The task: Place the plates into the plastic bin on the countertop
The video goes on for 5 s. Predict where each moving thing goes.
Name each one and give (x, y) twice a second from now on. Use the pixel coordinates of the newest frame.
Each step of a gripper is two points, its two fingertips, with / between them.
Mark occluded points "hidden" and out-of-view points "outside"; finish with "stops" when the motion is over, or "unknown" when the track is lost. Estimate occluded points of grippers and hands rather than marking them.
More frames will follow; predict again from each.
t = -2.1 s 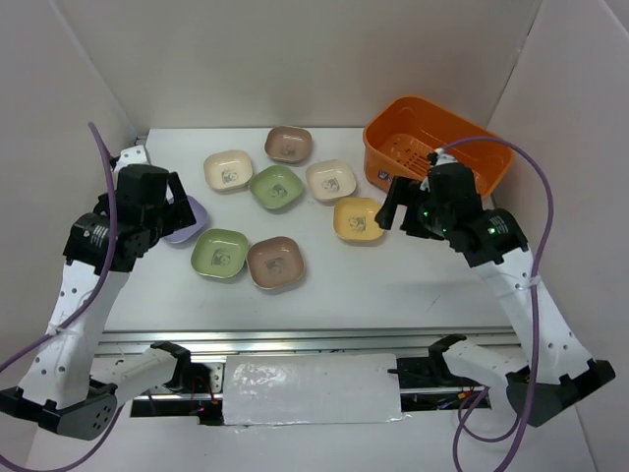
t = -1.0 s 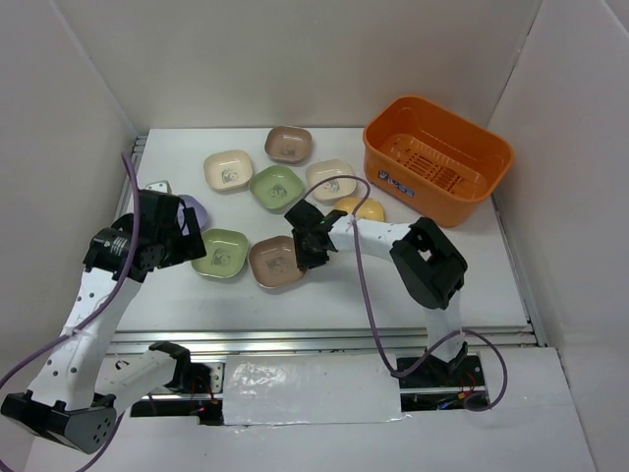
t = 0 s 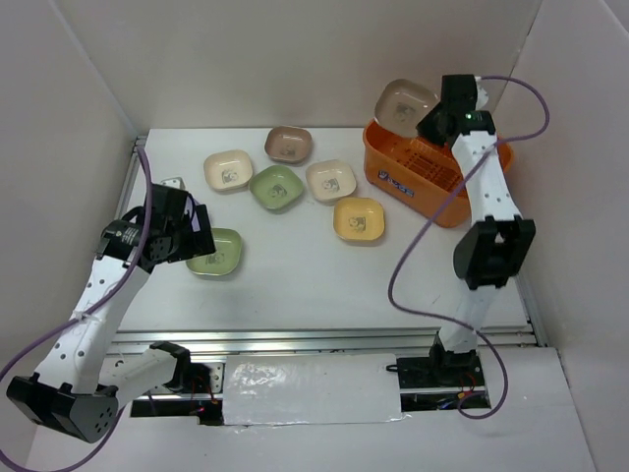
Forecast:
brown square plate: (406, 108) (423, 120) (419, 134) (418, 156) (421, 159) hidden (421, 159) stops
green square plate: (214, 252) (214, 252) (214, 252) (214, 252) (218, 251) (248, 248) (270, 241) (325, 184) (393, 134) (429, 136) (421, 153)
robot's left gripper: (173, 254)/(210, 246) (177, 266)/(213, 256) (182, 283)/(215, 266) (188, 282)/(215, 259) (198, 287)/(213, 266) (225, 264)/(225, 264) (247, 249)/(247, 249) (230, 231)/(259, 213) (149, 212)/(173, 184) (147, 226)/(172, 202) (142, 232)/(166, 208)
robot's right gripper: (421, 133)/(421, 133) (433, 143)/(433, 143) (423, 153)/(424, 154) (417, 121)/(435, 144) (379, 83)/(404, 103) (309, 141)/(339, 146) (287, 228)/(316, 222) (311, 216)/(311, 216) (451, 119)/(452, 119) (441, 153)/(442, 154) (433, 159)/(438, 165)

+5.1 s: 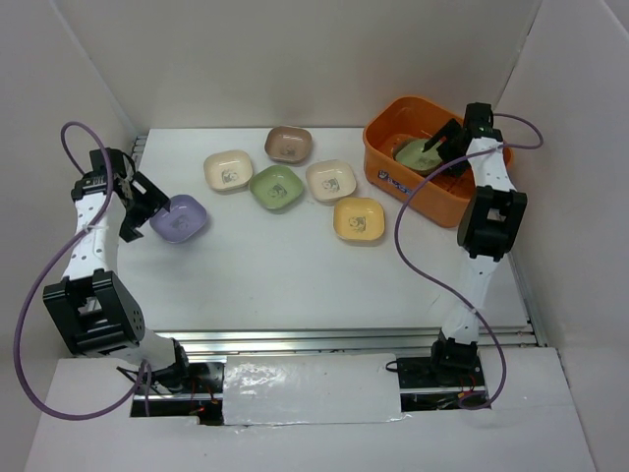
purple square plate: (178, 218) (178, 218) (178, 219) (192, 216) (245, 198) (312, 171) (448, 114) (429, 141) (420, 154) stops
robot's left gripper: (141, 234)/(165, 210) (143, 253)/(165, 228) (159, 251)/(169, 235) (169, 237)/(169, 237) (219, 217)/(219, 217) (193, 196)/(225, 176) (179, 213)/(211, 194) (191, 222)/(223, 206) (201, 221)/(232, 207) (207, 215)/(239, 203) (216, 232)/(247, 224)
robot's right gripper: (425, 152)/(442, 171) (443, 86)/(464, 110) (388, 93)/(412, 110) (262, 165)/(291, 163) (261, 205)/(283, 203) (341, 173)/(341, 173) (459, 139)/(459, 139) (434, 151)/(441, 162) (426, 96)/(448, 121) (379, 220)/(406, 234) (373, 233)/(392, 241)

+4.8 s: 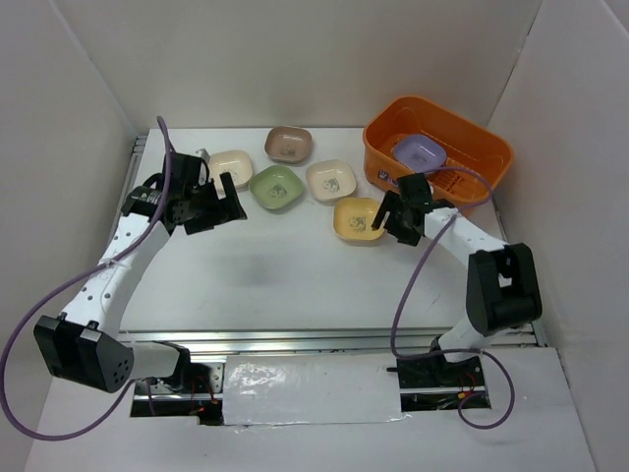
yellow square plate: (359, 219) (356, 219) (351, 187) (422, 125) (429, 127) (422, 147) (420, 152) (420, 152) hidden (420, 152) hidden
green square plate: (276, 187) (276, 187) (276, 187) (276, 187) (276, 187) (276, 187) (283, 184) (279, 194) (275, 201) (284, 198) (326, 174)
robot's left gripper: (213, 226)/(245, 216) (214, 231)/(245, 223) (209, 213)/(242, 205) (212, 220)/(244, 212) (204, 231)/(237, 221) (229, 205)/(254, 188) (257, 196)/(268, 184) (258, 206)/(258, 206) (249, 202)/(249, 202) (256, 200)/(256, 200) (238, 191)/(268, 174)
robot's right gripper: (375, 228)/(399, 239) (379, 233)/(379, 233) (374, 211)/(374, 211) (439, 146)/(439, 146) (439, 147)/(441, 151) (437, 102)/(453, 131) (396, 128)/(415, 152) (394, 128)/(414, 152) (341, 150)/(366, 168) (302, 182)/(329, 191) (324, 198)/(324, 198)

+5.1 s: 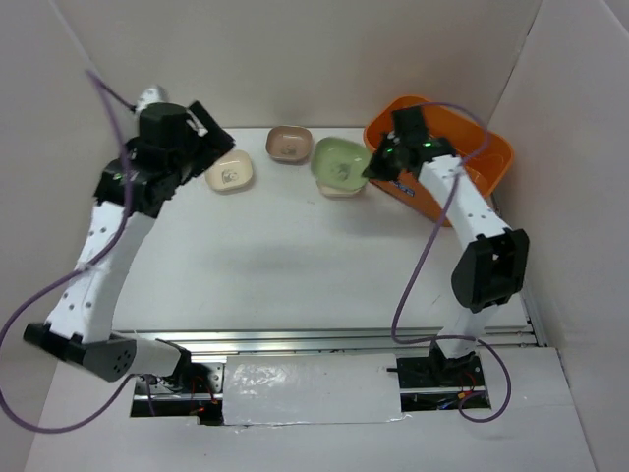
green square plate: (341, 164) (432, 119) (427, 138) (421, 151) (421, 151) (421, 151) (421, 151) (421, 151) (421, 151) (421, 151) hidden
cream square plate: (228, 170) (228, 170) (228, 170) (228, 170) (234, 166) (242, 184) (281, 200) (288, 207) (394, 139) (437, 124) (426, 143)
robot's left gripper: (200, 161)/(230, 138) (183, 187)/(212, 167) (169, 180)/(196, 160) (188, 187)/(206, 167) (210, 176)/(214, 173) (212, 192)/(212, 192) (257, 212)/(257, 212) (258, 206)/(259, 206) (209, 181)/(240, 166) (231, 204)/(260, 193) (264, 183)/(289, 172)
robot's right gripper: (364, 174)/(364, 174) (457, 129)/(457, 129) (436, 140)/(454, 163) (423, 99)/(441, 125) (393, 130)/(407, 150) (359, 144)/(379, 160) (293, 184)/(318, 190) (313, 205)/(313, 205) (417, 152)/(417, 152) (460, 146)/(460, 146) (444, 123)/(464, 144)

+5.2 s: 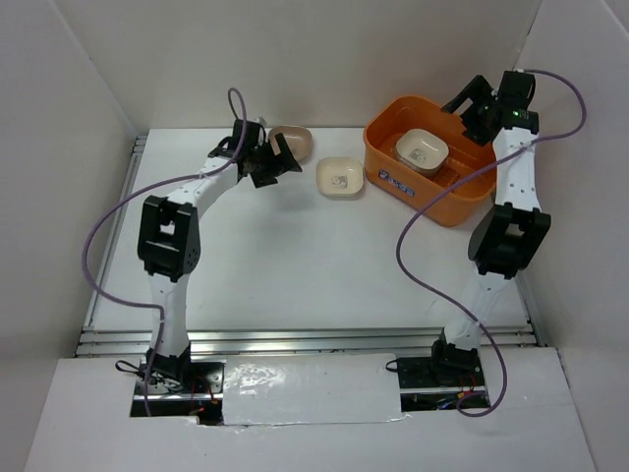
cream square plate: (340, 177) (340, 177) (334, 184) (319, 197) (328, 178) (403, 138) (431, 133) (423, 148) stops
brown square plate: (289, 144) (289, 144) (289, 144) (289, 144) (289, 144) (289, 144) (289, 144) (289, 144) (289, 144) (288, 151) (294, 161)
robot's left gripper: (278, 181)/(301, 169) (308, 175)/(327, 164) (318, 187)/(318, 187) (296, 205)/(296, 205) (255, 203)/(288, 195) (171, 171)/(203, 150) (183, 187)/(214, 173) (229, 186)/(246, 166) (256, 163)/(271, 145) (274, 158)/(275, 157) (269, 167)/(269, 167)
robot's right gripper: (442, 109)/(463, 132) (412, 140)/(432, 161) (410, 138)/(431, 158) (336, 181)/(365, 190) (337, 196)/(337, 196) (454, 125)/(454, 125) (441, 127)/(462, 149) (427, 98)/(450, 122) (389, 159)/(410, 177) (395, 171)/(417, 186) (350, 172)/(376, 189)

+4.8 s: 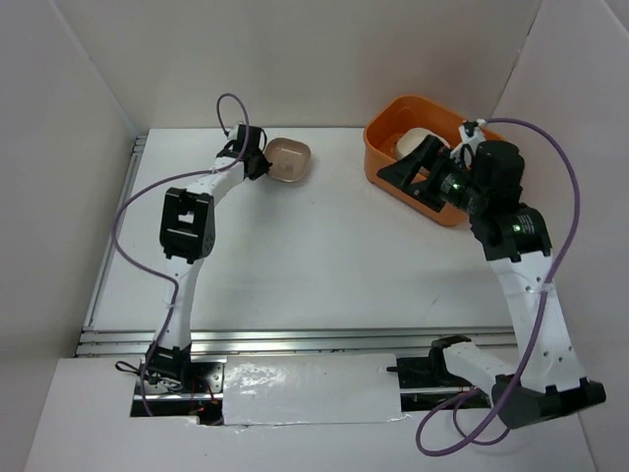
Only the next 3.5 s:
brown square plate: (287, 159) (304, 164) (311, 190) (370, 160) (426, 116) (425, 140) (425, 147) (425, 147)
robot's left gripper: (267, 170)/(267, 170) (276, 177)/(276, 177) (264, 202)/(268, 201) (182, 160)/(218, 141) (180, 202)/(217, 192) (190, 205)/(226, 196) (153, 176)/(191, 162) (121, 204)/(160, 185)
robot's right gripper: (379, 171)/(402, 186) (315, 187)/(342, 203) (321, 197)/(323, 198) (402, 162)/(404, 164) (446, 126)/(448, 128) (437, 124)/(460, 140) (473, 94)/(506, 115) (447, 207)/(486, 219)

